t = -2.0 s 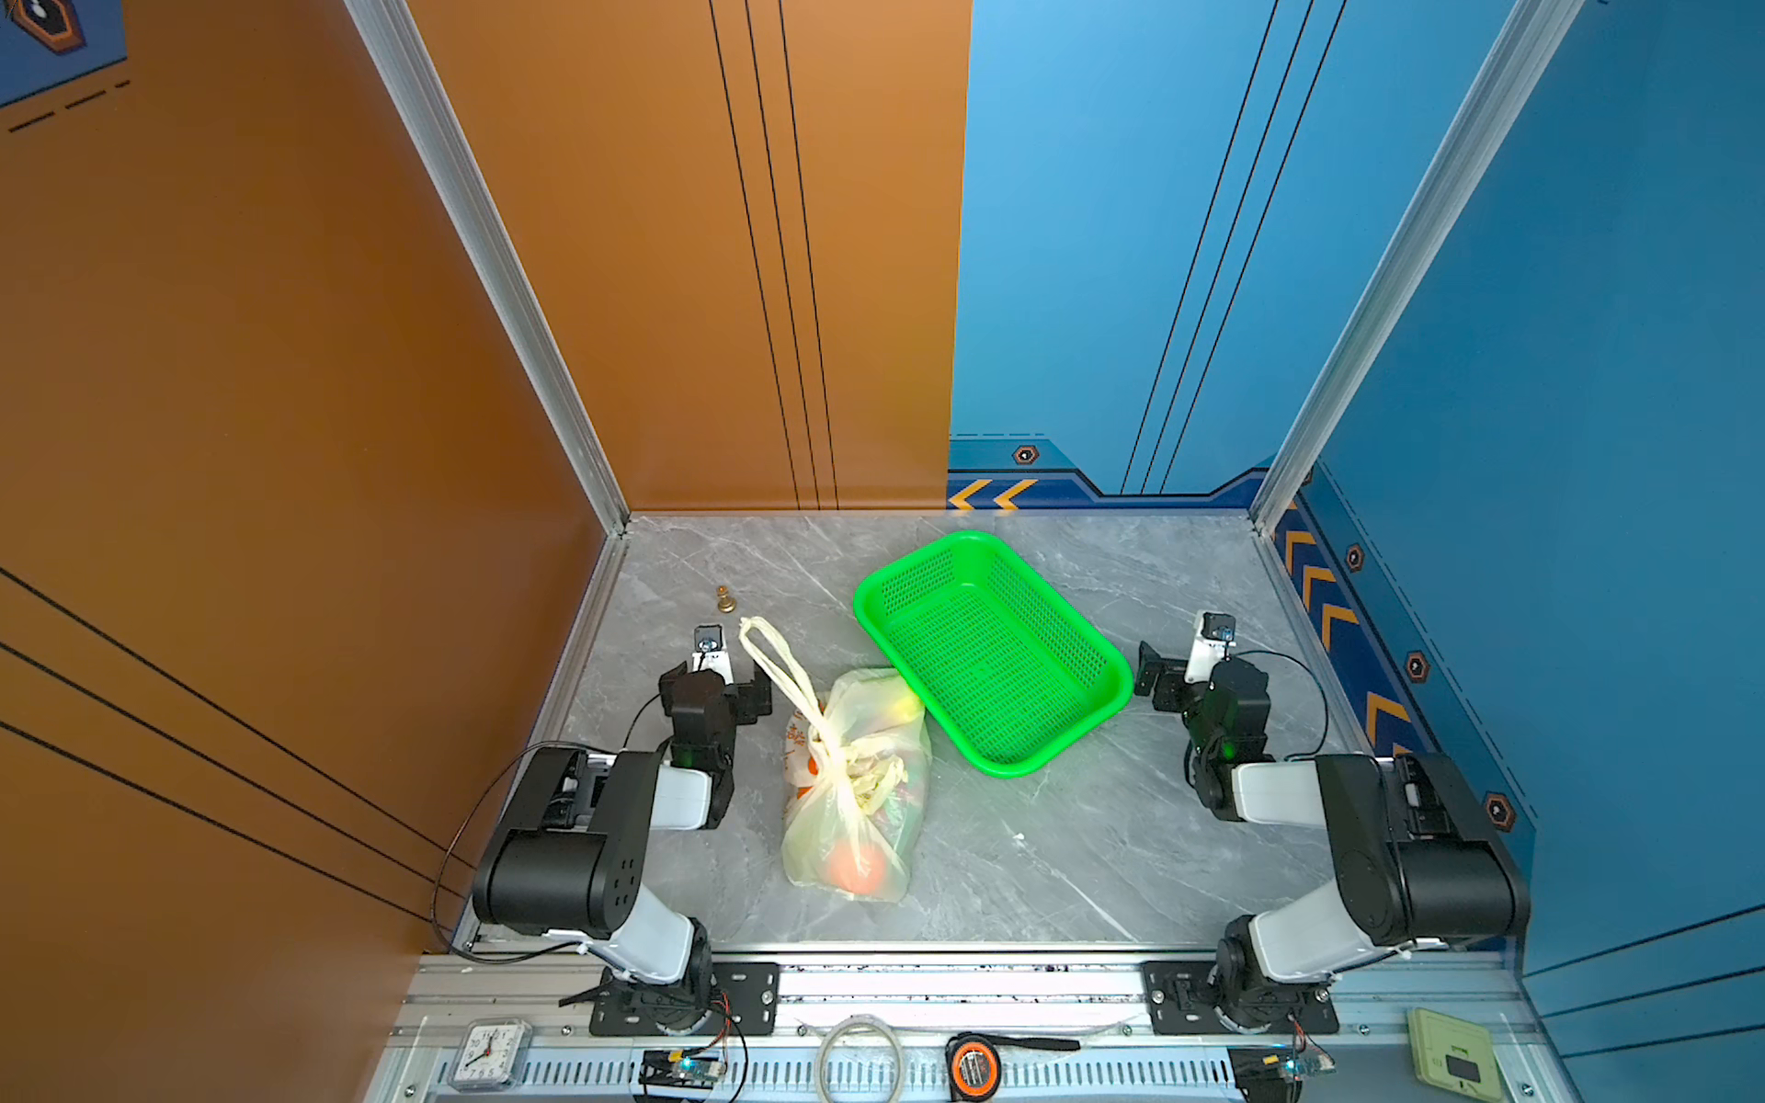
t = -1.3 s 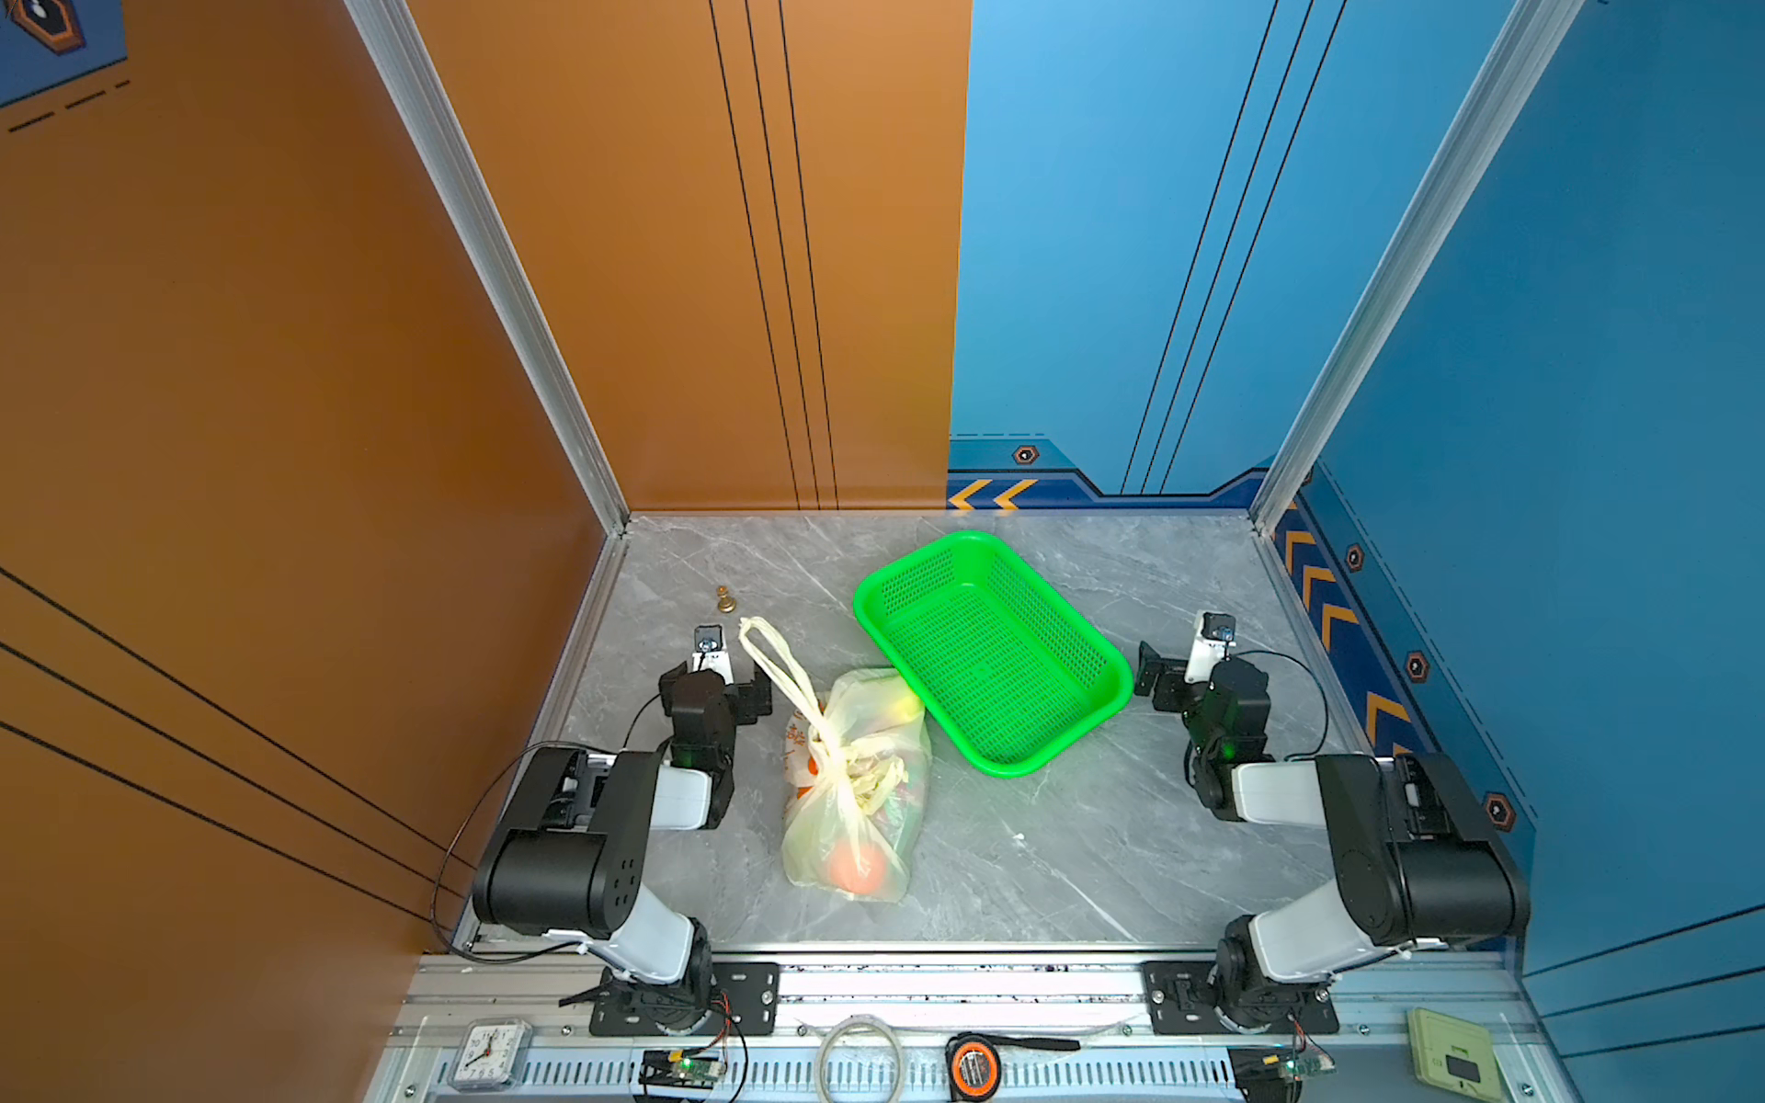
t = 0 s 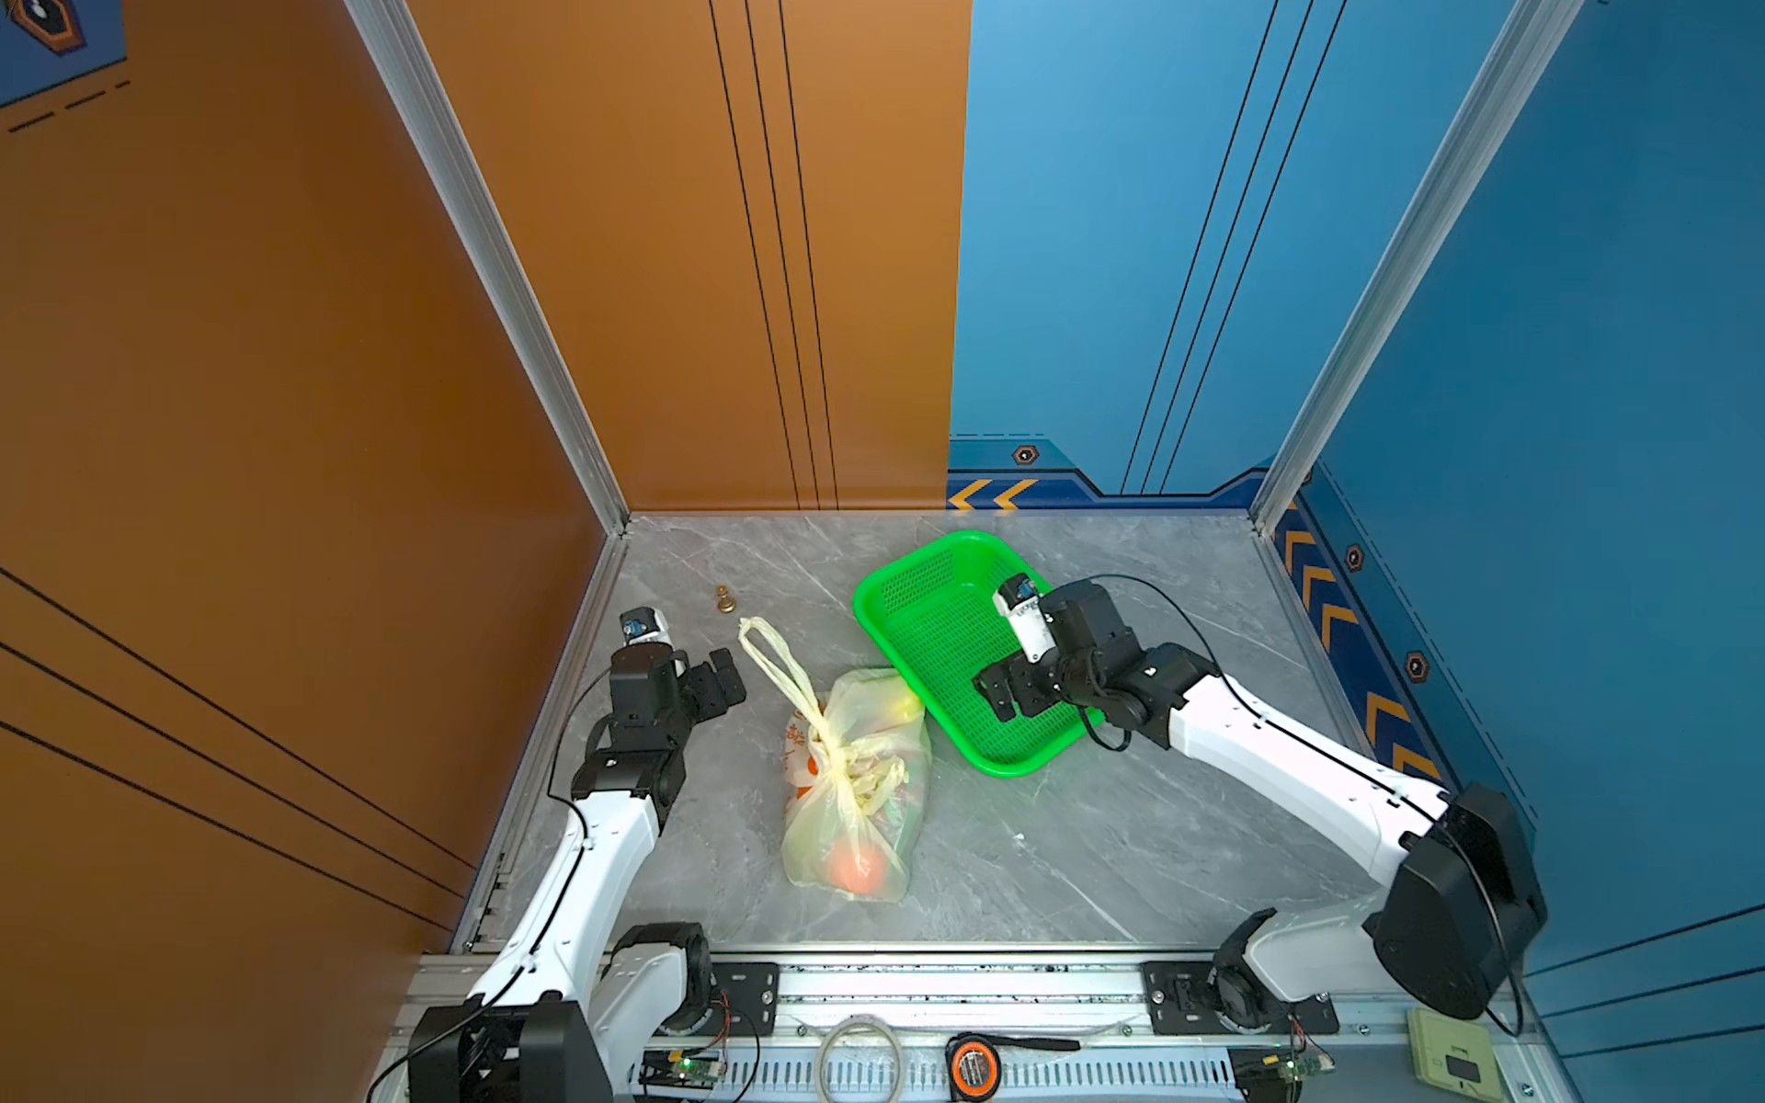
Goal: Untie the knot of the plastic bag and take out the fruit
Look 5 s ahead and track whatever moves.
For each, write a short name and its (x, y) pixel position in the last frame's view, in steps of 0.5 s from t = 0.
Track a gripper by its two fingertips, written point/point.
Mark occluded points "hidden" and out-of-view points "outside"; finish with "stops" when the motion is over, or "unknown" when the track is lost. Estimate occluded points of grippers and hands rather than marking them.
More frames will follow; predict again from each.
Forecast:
green plastic basket: (993, 651) (993, 651) (993, 649) (1056, 625) (1147, 596) (1175, 586) (1188, 582) stops
translucent yellowish plastic bag: (855, 780) (855, 780) (855, 780) (855, 780) (855, 780) (855, 780) (855, 780) (855, 780) (855, 780) (855, 780) (888, 738)
yellow lemon: (902, 706) (902, 706) (902, 706) (902, 706) (902, 706) (902, 706) (902, 706) (902, 706) (902, 706) (902, 706) (950, 726)
robot's left gripper: (664, 682)/(728, 657) (675, 722)/(736, 692) (687, 729)/(749, 700) (697, 732)/(758, 704) (701, 729)/(763, 704) (708, 728)/(770, 703) (717, 742)/(782, 716) (735, 776)/(797, 748) (764, 789)/(824, 766) stops
robot's right gripper: (975, 685)/(1033, 653) (932, 719)/(968, 692) (939, 723)/(954, 712) (975, 691)/(984, 687) (1078, 620)/(1088, 620) (1101, 601)/(1111, 601) (1059, 597)/(1107, 592) (894, 691)/(925, 649) (859, 727)/(873, 675) (859, 708)/(859, 705) (936, 683)/(937, 682)

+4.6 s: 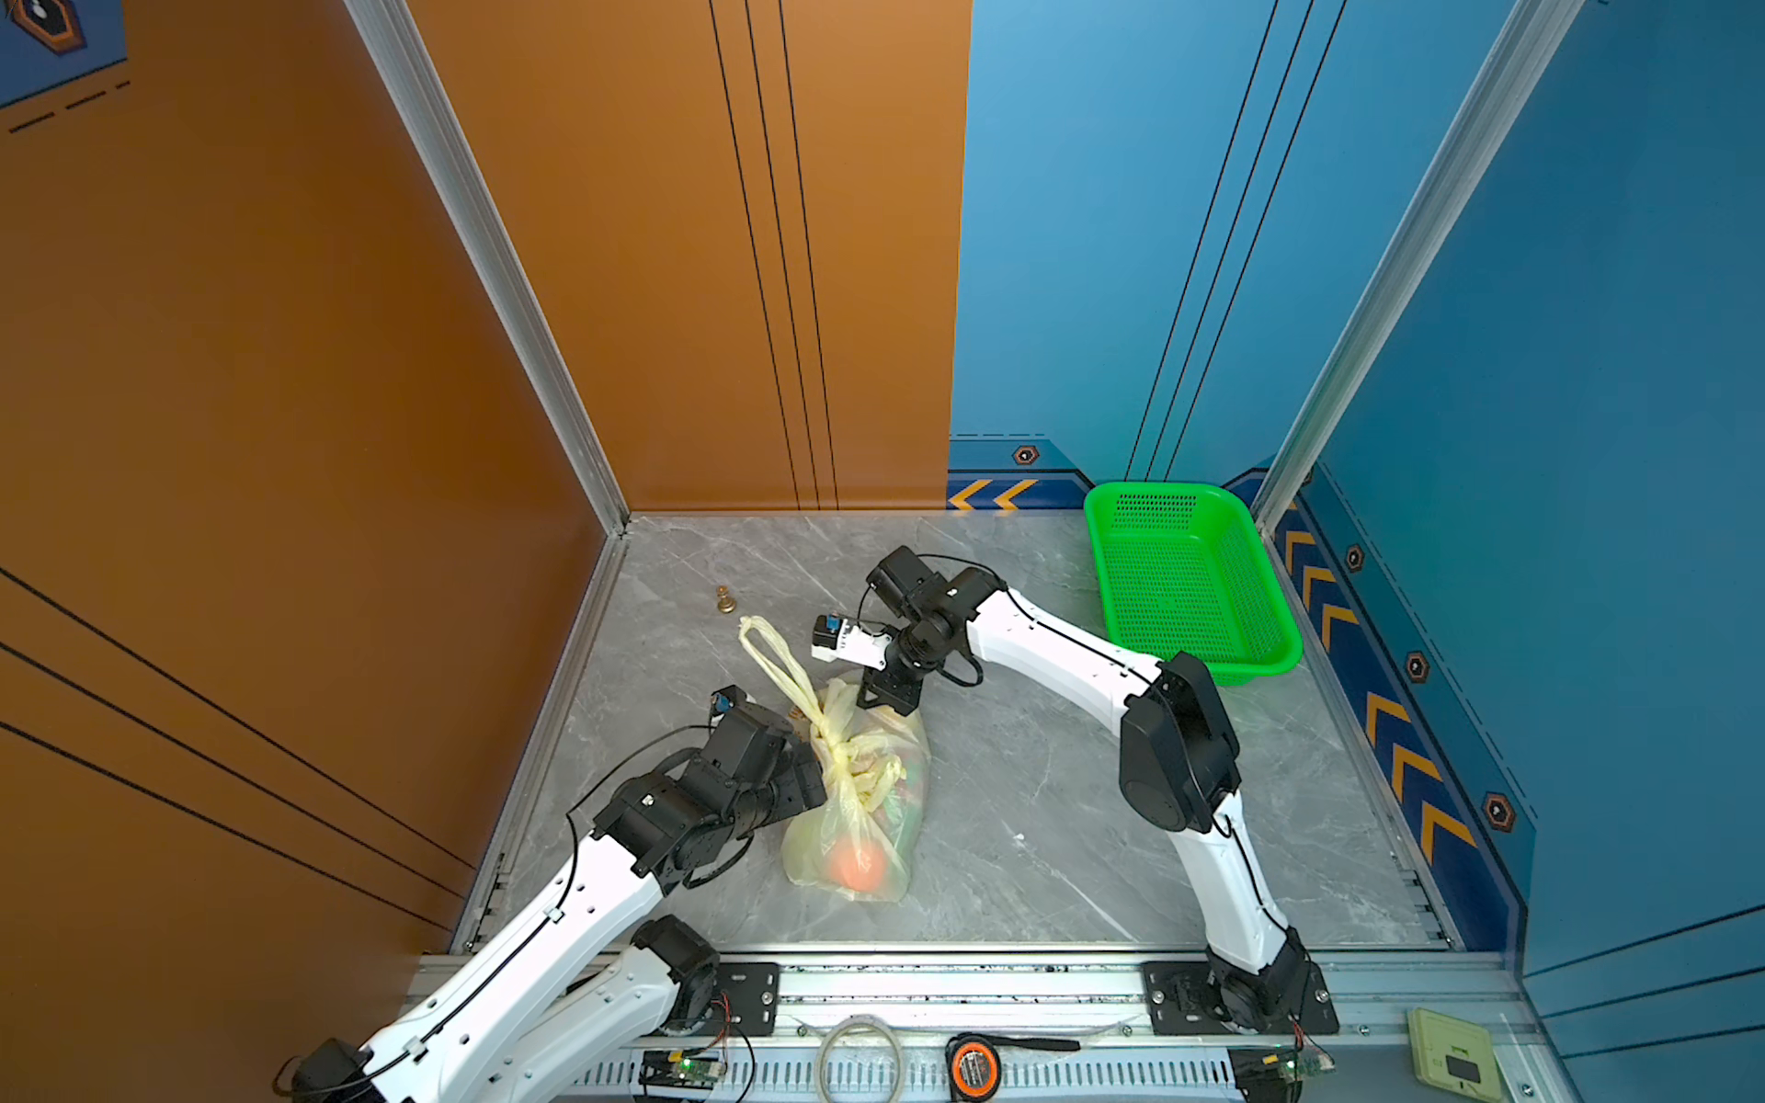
translucent yellowish plastic bag: (855, 780) (896, 728) (911, 715) stops
pink dragon fruit: (877, 783) (902, 753) (901, 747) (896, 750) (896, 750) (896, 750) (896, 749) (896, 747) (899, 745) stops
yellow lemon: (902, 706) (962, 731) (974, 745) stops
robot's left gripper: (764, 792)/(825, 767) (766, 782)/(829, 759) (770, 726)/(837, 710) (811, 641)/(871, 647) (838, 650)/(881, 667) (843, 660)/(882, 683) (854, 672)/(875, 685) (866, 676)/(866, 676) (863, 664)/(863, 664) (848, 668)/(848, 668) (811, 672)/(811, 672)
robot's right gripper: (863, 701)/(863, 700) (959, 688)/(960, 687) (986, 705)/(991, 701) (969, 683)/(995, 659) (931, 688)/(963, 655) (924, 687)/(956, 654) (921, 691)/(952, 658) (915, 684)/(942, 657) (925, 669)/(926, 668) (952, 666)/(953, 665) (1045, 669)/(1047, 668)

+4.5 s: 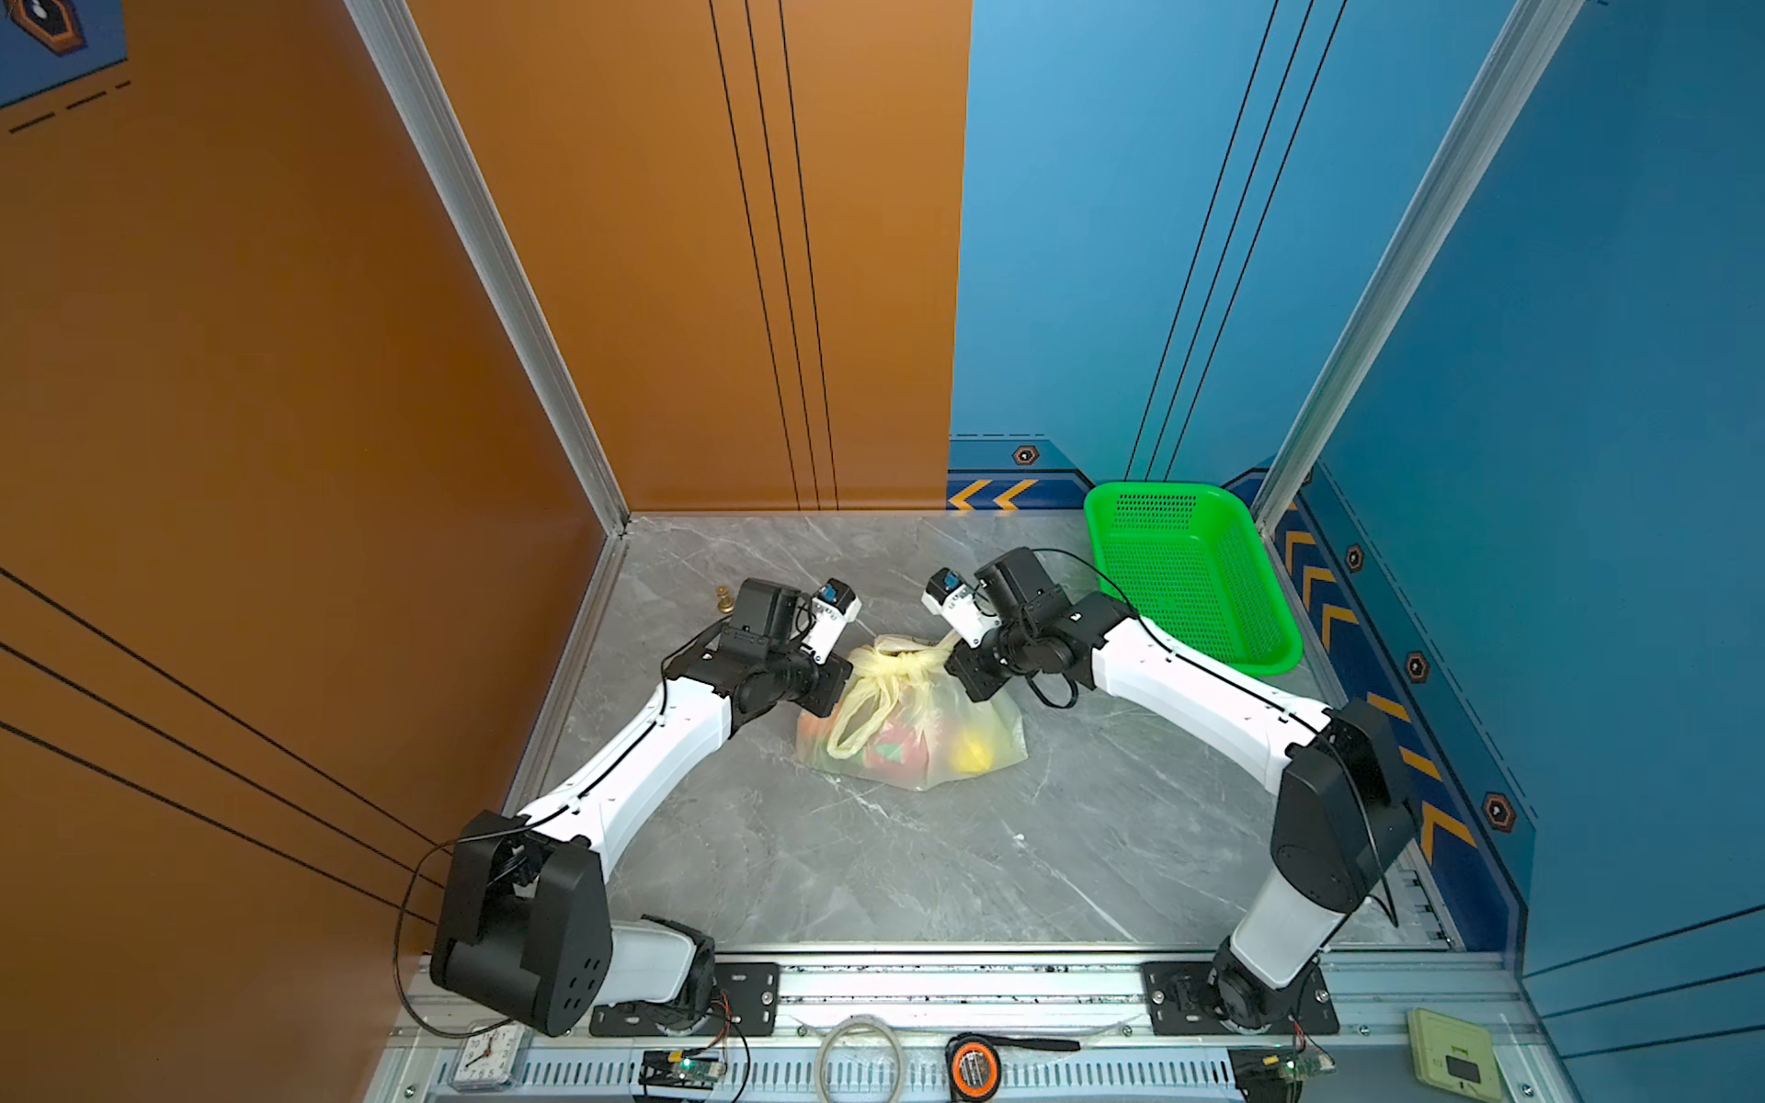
robot's left gripper: (848, 668)/(848, 668) (811, 672)/(811, 672) (811, 675)/(811, 675) (823, 659)/(823, 659) (823, 660)/(823, 660) (823, 660)/(823, 660) (819, 680)/(819, 680) stops
robot's right gripper: (952, 666)/(953, 665) (1045, 669)/(1047, 668) (1062, 672)/(1084, 669) (986, 673)/(1026, 641) (974, 656)/(976, 655) (1002, 642)/(1004, 641) (1069, 657)/(1071, 657) (1049, 656)/(1084, 643) (957, 628)/(1000, 591) (947, 659)/(985, 617) (936, 626)/(951, 610)

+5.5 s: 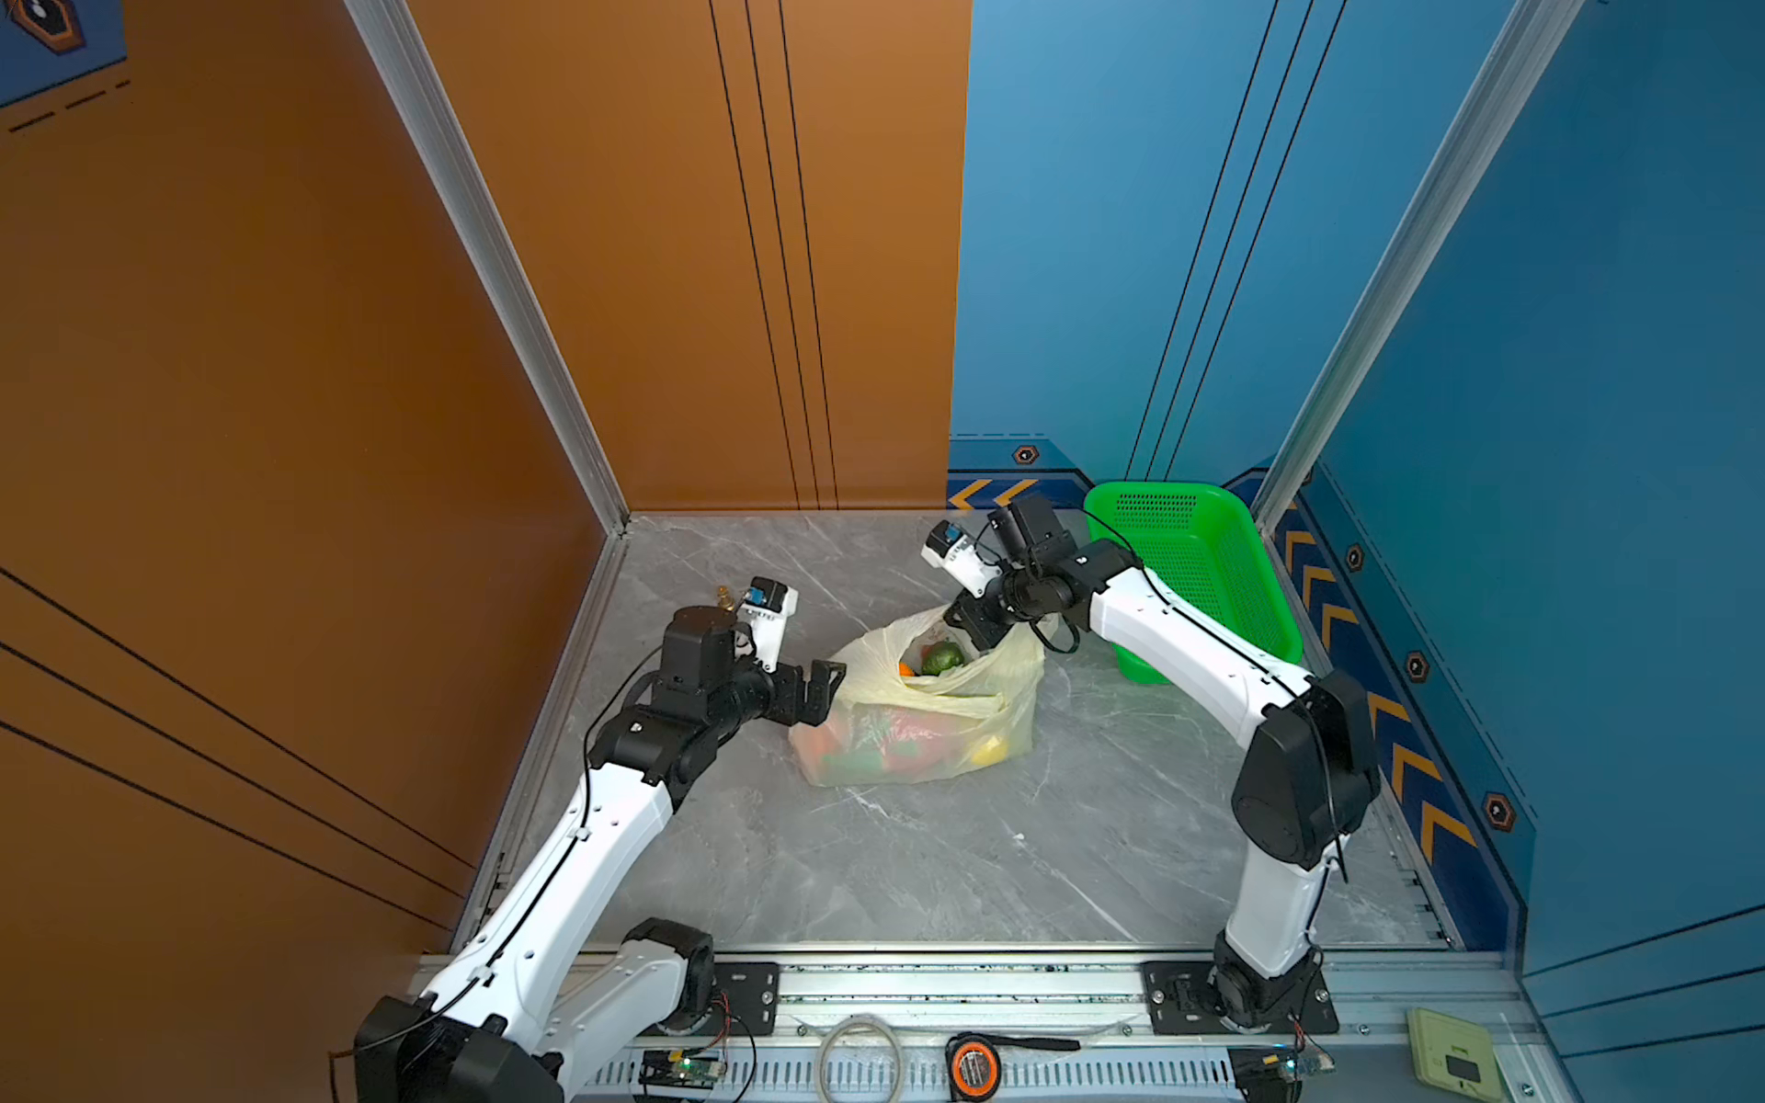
robot's left gripper: (781, 650)/(843, 666) (866, 626)/(928, 652) (816, 603)/(881, 624) (737, 617)/(800, 635) (783, 619)/(844, 631) (819, 635)/(819, 635) (850, 663)/(851, 663) (849, 663)/(849, 663) (848, 659)/(848, 659) (857, 654)/(857, 654) (870, 688)/(870, 688)
robot's right gripper: (947, 619)/(948, 618) (943, 625)/(944, 624) (949, 632)/(950, 631) (951, 628)/(952, 627) (956, 622)/(958, 621) (966, 621)/(967, 620) (948, 652)/(986, 621) (902, 692)/(938, 666) (941, 830)/(975, 793) (908, 776)/(946, 743) (933, 657)/(987, 650)

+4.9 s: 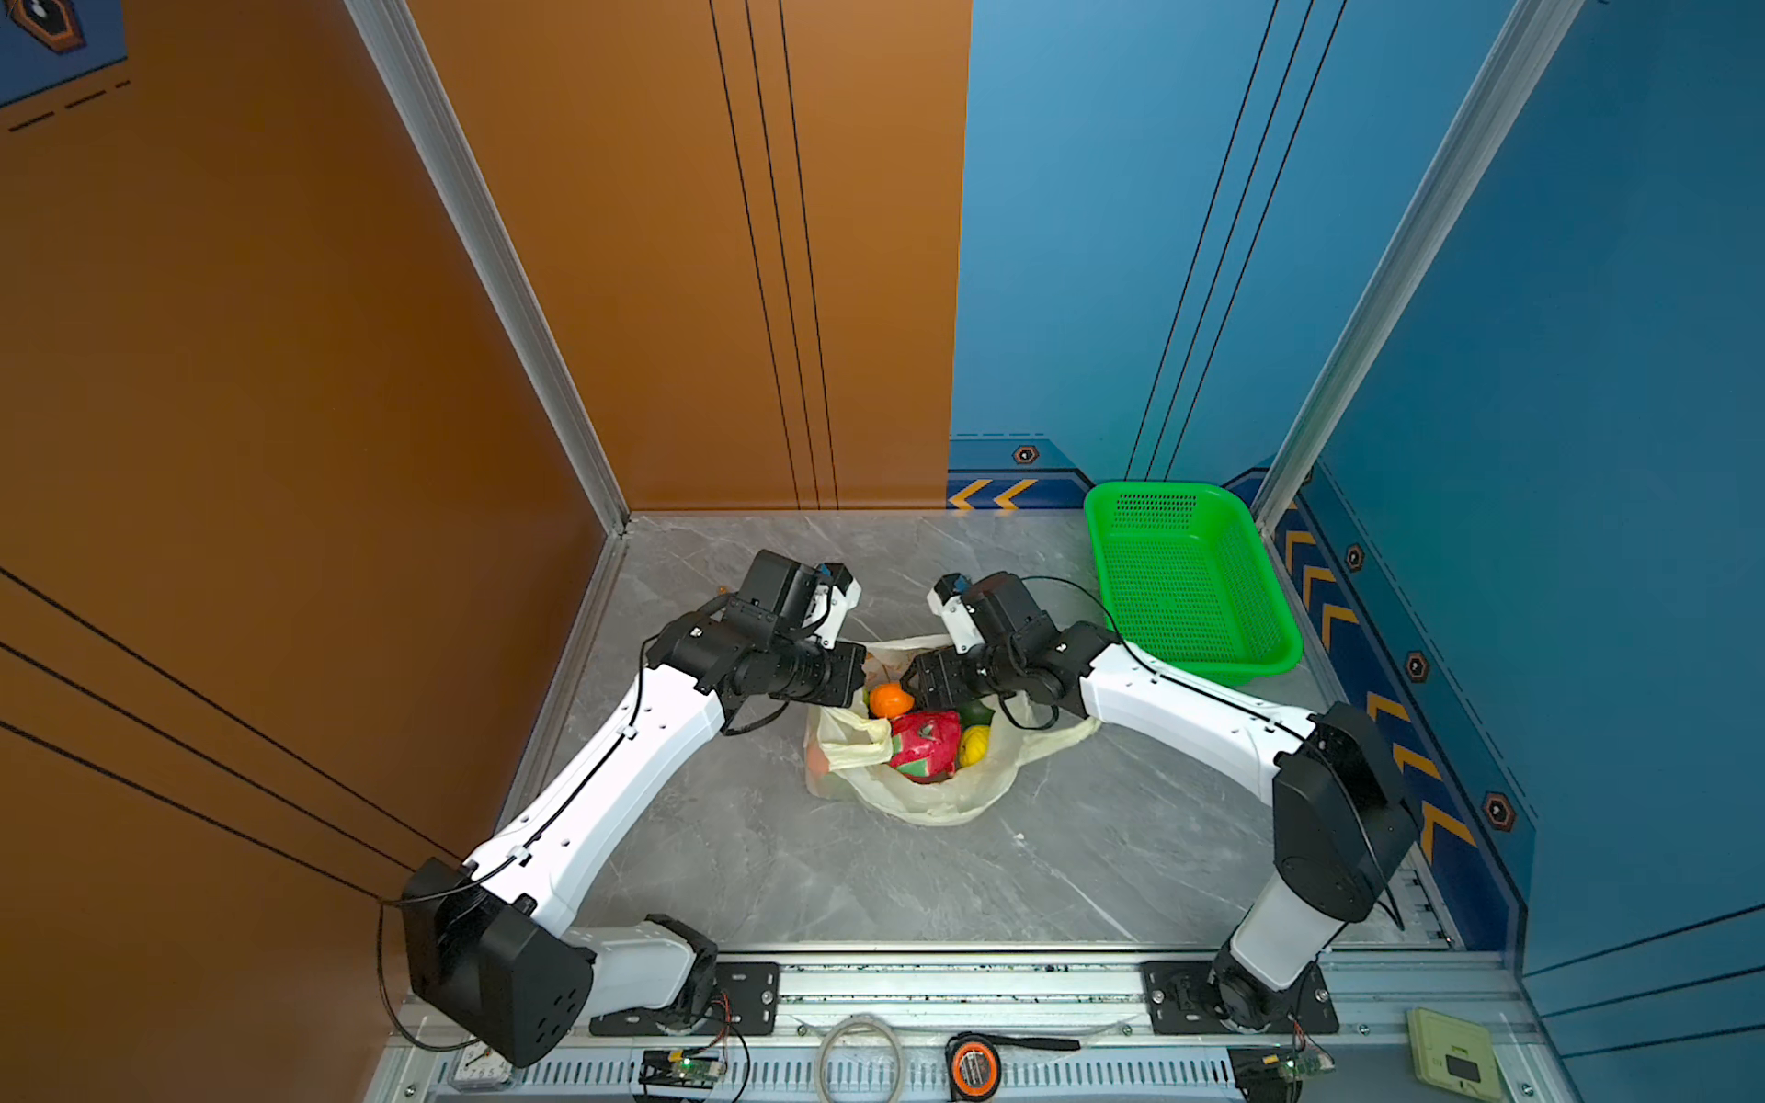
translucent yellowish plastic bag: (935, 728) (951, 706) (943, 706) (941, 712) (943, 721) (946, 730) (950, 735) (958, 715) (959, 714) (957, 752) (960, 783)
robot's left gripper: (866, 678)/(866, 678) (873, 690)/(873, 690) (856, 683)/(882, 685) (854, 705)/(883, 701) (864, 701)/(864, 701) (872, 708)/(873, 708) (870, 733)/(870, 733) (868, 752)/(868, 752) (873, 755)/(874, 755) (882, 762)/(882, 762) (876, 783)/(876, 783)
robot's right gripper: (908, 680)/(957, 667) (978, 628)/(1039, 627) (949, 666)/(1009, 654) (950, 682)/(1010, 669) (935, 729)/(991, 704) (949, 848)/(998, 800) (900, 742)/(959, 712) (952, 646)/(1017, 634) (984, 684)/(1051, 661) (997, 807)/(1059, 766) (1004, 855)/(1072, 815)

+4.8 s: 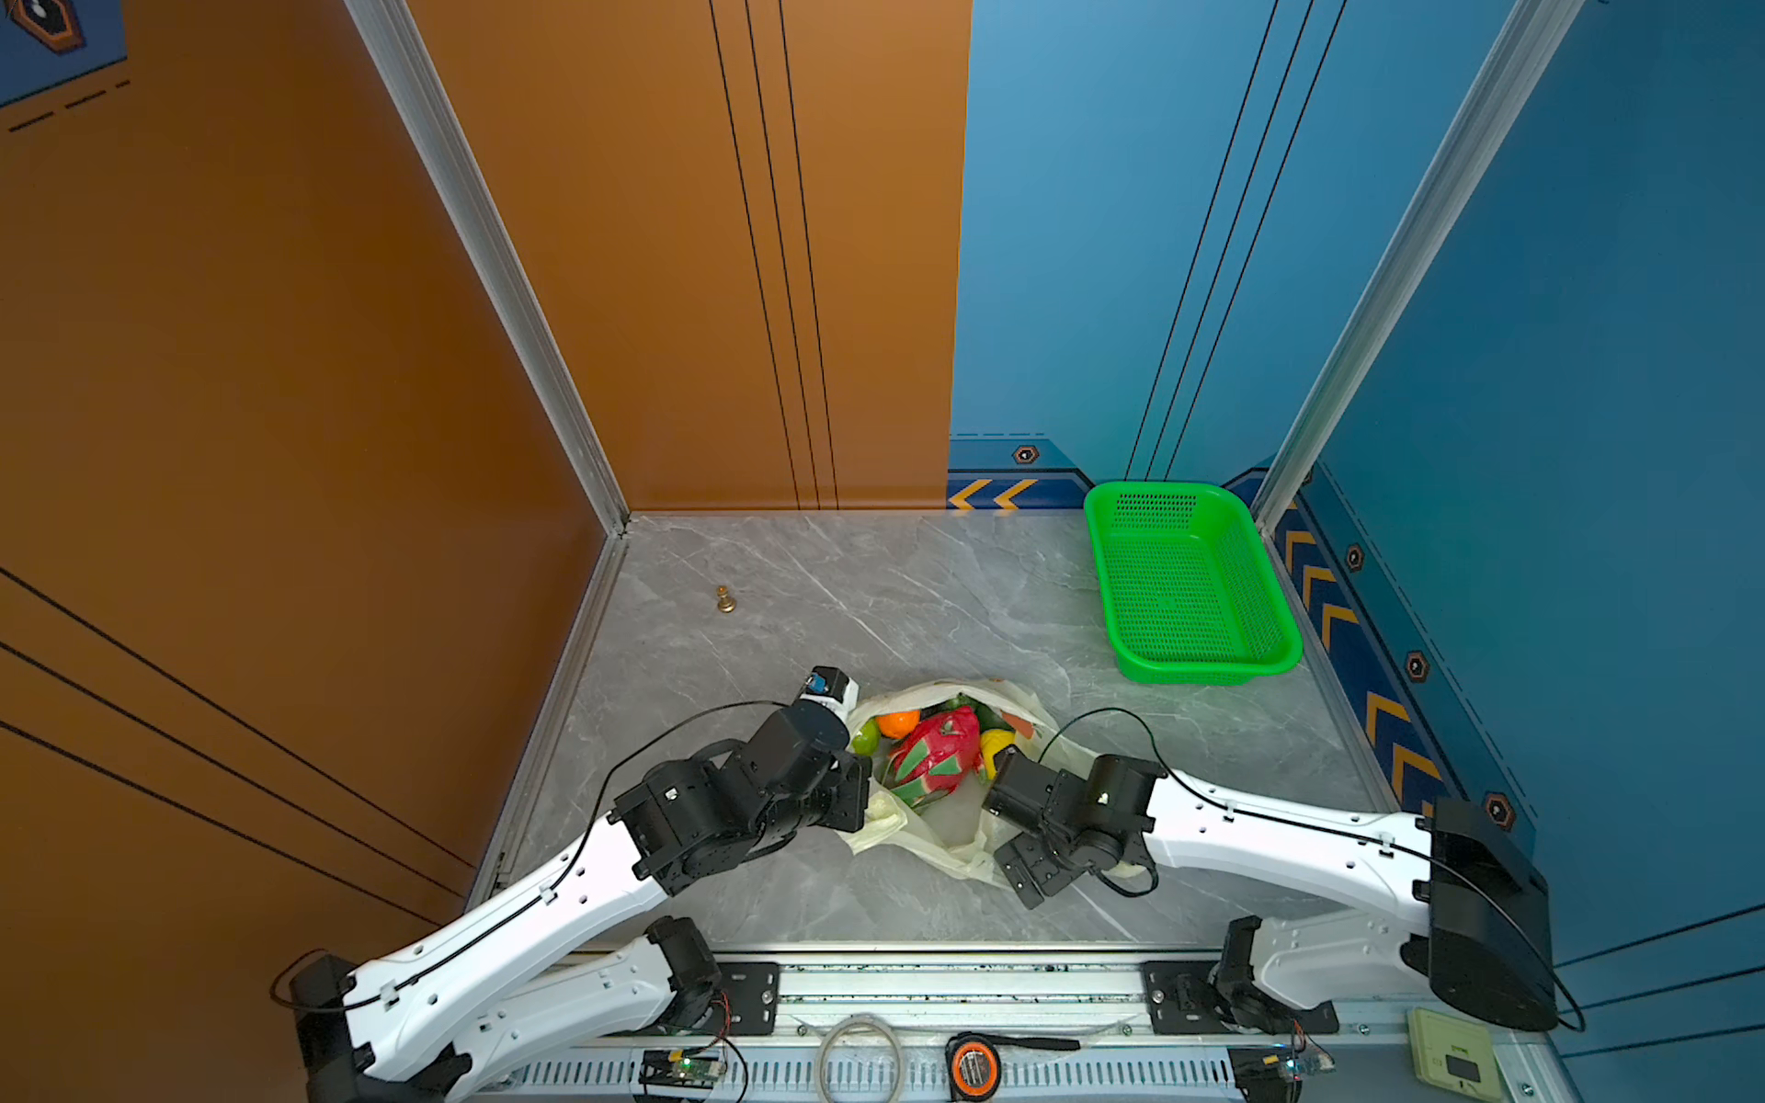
robot's left gripper: (874, 772)/(874, 772) (877, 785)/(877, 785) (873, 789)/(873, 789) (879, 782)/(879, 782) (876, 805)/(876, 805) (880, 809)/(880, 809) (883, 814)/(883, 814) stops
robot's right gripper: (1018, 875)/(1081, 831) (943, 807)/(1016, 778) (891, 788)/(962, 793) (886, 785)/(949, 803) (901, 761)/(955, 790) (908, 750)/(961, 787) (901, 739)/(953, 777) stops

